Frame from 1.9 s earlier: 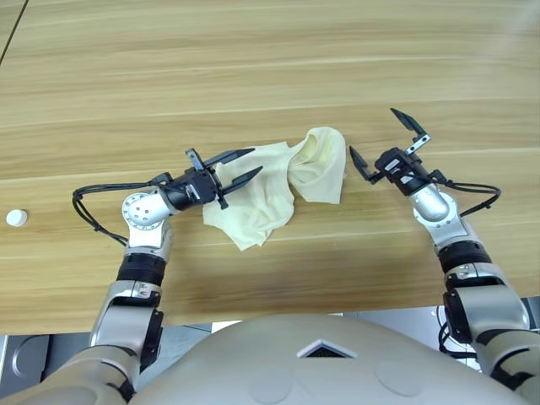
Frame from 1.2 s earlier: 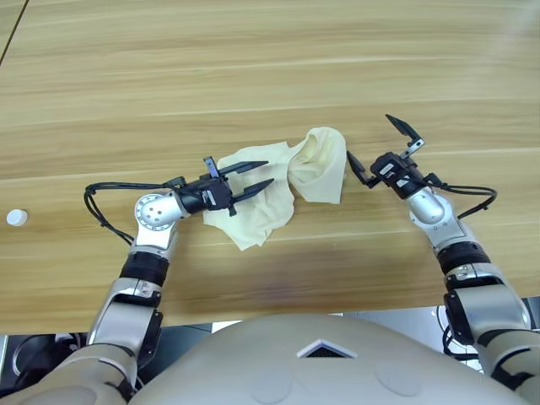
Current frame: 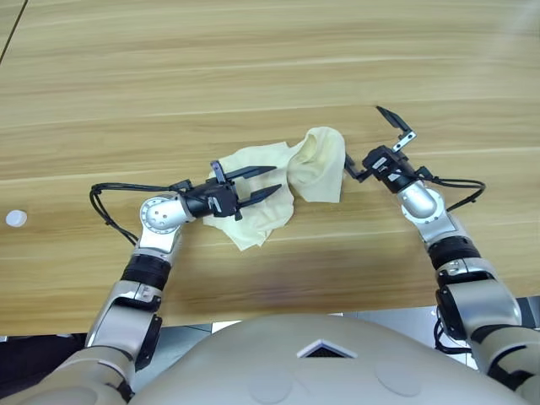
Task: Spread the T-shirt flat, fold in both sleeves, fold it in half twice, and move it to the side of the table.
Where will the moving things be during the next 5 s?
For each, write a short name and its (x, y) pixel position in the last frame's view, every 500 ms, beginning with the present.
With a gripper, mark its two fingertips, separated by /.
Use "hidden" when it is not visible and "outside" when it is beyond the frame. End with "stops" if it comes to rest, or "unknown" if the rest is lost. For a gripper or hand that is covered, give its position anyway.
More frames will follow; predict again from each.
pale yellow T-shirt: (275, 183) (273, 183) (260, 198) (255, 205) (260, 199) (261, 197) (259, 196) (267, 191) (264, 187) (268, 189) (262, 193)
left gripper: (278, 167)/(282, 184) (262, 186)/(266, 202) (243, 209)/(242, 222) (235, 219)/(231, 232) (241, 213)/(237, 226) (245, 210)/(241, 223) (246, 209)/(243, 221) (236, 202)/(233, 214) (210, 185)/(207, 197) (222, 191)/(220, 205) (238, 186)/(236, 200)
right gripper: (376, 105)/(339, 148) (316, 154)/(299, 197) (338, 137)/(312, 182) (348, 125)/(319, 170) (337, 117)/(311, 161) (321, 125)/(300, 170) (308, 140)/(293, 185) (336, 124)/(317, 167) (392, 120)/(372, 160) (363, 121)/(340, 165) (327, 144)/(312, 187)

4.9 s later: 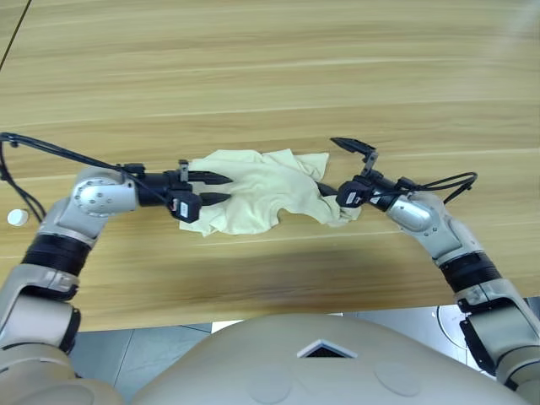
pale yellow T-shirt: (265, 191) (252, 204) (268, 201) (283, 199) (295, 197) (295, 199) (300, 188) (307, 182) (305, 186) stops
left gripper: (234, 181)/(232, 196) (256, 206)/(251, 219) (254, 212)/(248, 224) (251, 218)/(246, 230) (250, 223)/(246, 235) (252, 224)/(248, 237) (254, 226)/(250, 239) (249, 223)/(246, 238) (244, 211)/(241, 225) (235, 234)/(232, 255) (236, 234)/(233, 258)
right gripper: (330, 138)/(314, 181) (316, 166)/(305, 211) (355, 133)/(335, 176) (395, 100)/(365, 141) (440, 53)/(397, 92) (369, 150)/(346, 195) (370, 156)/(350, 199) (392, 147)/(369, 188) (413, 123)/(376, 172) (400, 182)/(372, 231) (385, 215)/(368, 261)

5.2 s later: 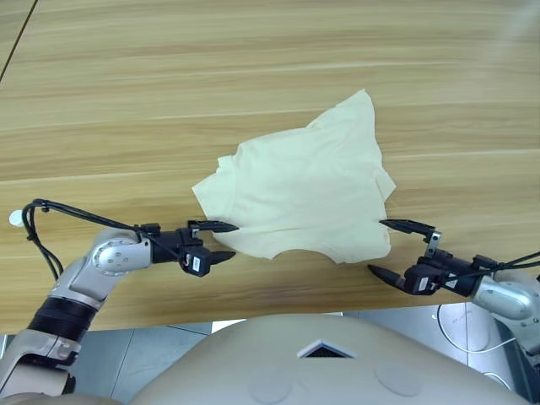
pale yellow T-shirt: (305, 186) (305, 186) (309, 175) (316, 177) (337, 231) (300, 226) (266, 8) (325, 121) (319, 147) (313, 174) (311, 180)
left gripper: (239, 228)/(236, 252) (240, 237)/(238, 246) (238, 201)/(237, 207) (229, 175)/(228, 179) (195, 188)/(191, 196) (200, 121)/(198, 128) outside (237, 165)/(236, 167) (244, 199)/(243, 203) (252, 234)/(250, 238) (245, 261)/(243, 272)
right gripper: (379, 221)/(367, 265) (383, 234)/(377, 258) (392, 214)/(389, 228) (399, 197)/(399, 203) outside (432, 163)/(440, 173) outside (386, 123)/(386, 132) (393, 179)/(393, 188) (401, 234)/(401, 244) (407, 236)/(398, 259)

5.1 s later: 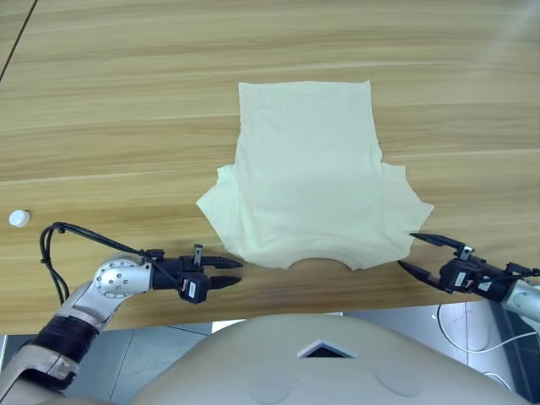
left gripper: (243, 266)/(241, 278) (211, 216)/(208, 234) (200, 198)/(197, 214) (203, 201)/(202, 209) (204, 201)/(203, 204) (221, 195)/(220, 198) (244, 187)/(243, 191) (268, 188)/(267, 192) (283, 184)/(281, 188) (292, 183)/(291, 191) (291, 172)/(290, 195)
right gripper: (408, 234)/(397, 260) (414, 223)/(397, 259) (414, 219)/(394, 259) (410, 219)/(390, 258) (409, 219)/(389, 259) (406, 218)/(387, 259) (403, 215)/(384, 256) (401, 213)/(381, 254) (397, 214)/(378, 255) (396, 214)/(376, 255) (437, 183)/(404, 229)

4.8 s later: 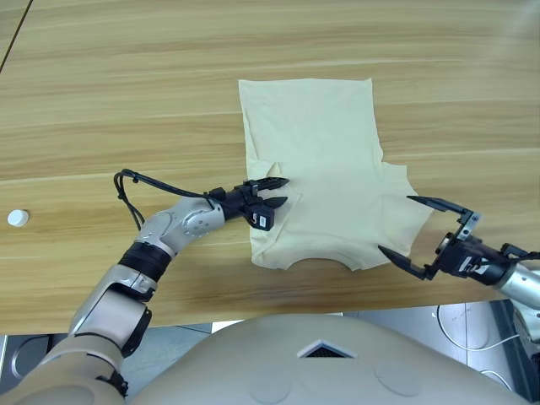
left gripper: (289, 180)/(288, 197) (293, 161)/(293, 192) (296, 159)/(296, 192) (297, 159)/(298, 191) (299, 159)/(300, 191) (300, 159)/(302, 191) (302, 158)/(303, 191) stops
right gripper: (406, 197)/(377, 246) (483, 163)/(444, 205) (445, 181)/(421, 224) (439, 188)/(424, 218) (432, 195)/(426, 212) (422, 200)/(424, 206) (400, 199)/(404, 205) (378, 197)/(383, 204) (359, 196)/(365, 202) (348, 196)/(354, 202) (339, 194)/(343, 202)

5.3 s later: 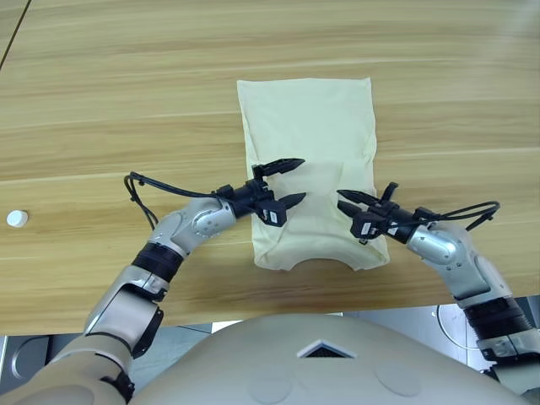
pale yellow T-shirt: (313, 175) (313, 175) (313, 175) (313, 176) (312, 177) (312, 177) (307, 187) (301, 207) (301, 212) (302, 190) (303, 168)
left gripper: (305, 160)/(306, 192) (303, 132)/(316, 180) (232, 219)/(229, 265) (255, 219)/(251, 264) (261, 232)/(258, 263) (263, 250)/(260, 263) (257, 270)/(255, 276) (243, 287)/(240, 294) (237, 266)/(235, 273) (237, 206)/(237, 212) (236, 146)/(238, 151)
right gripper: (337, 191)/(337, 202) (363, 140)/(337, 177) (418, 202)/(408, 240) (383, 231)/(380, 264) (373, 243)/(373, 266) (369, 251)/(370, 263) (370, 257)/(374, 266) (376, 267)/(381, 278) (373, 256)/(378, 267) (360, 197)/(362, 207) (347, 138)/(346, 146)

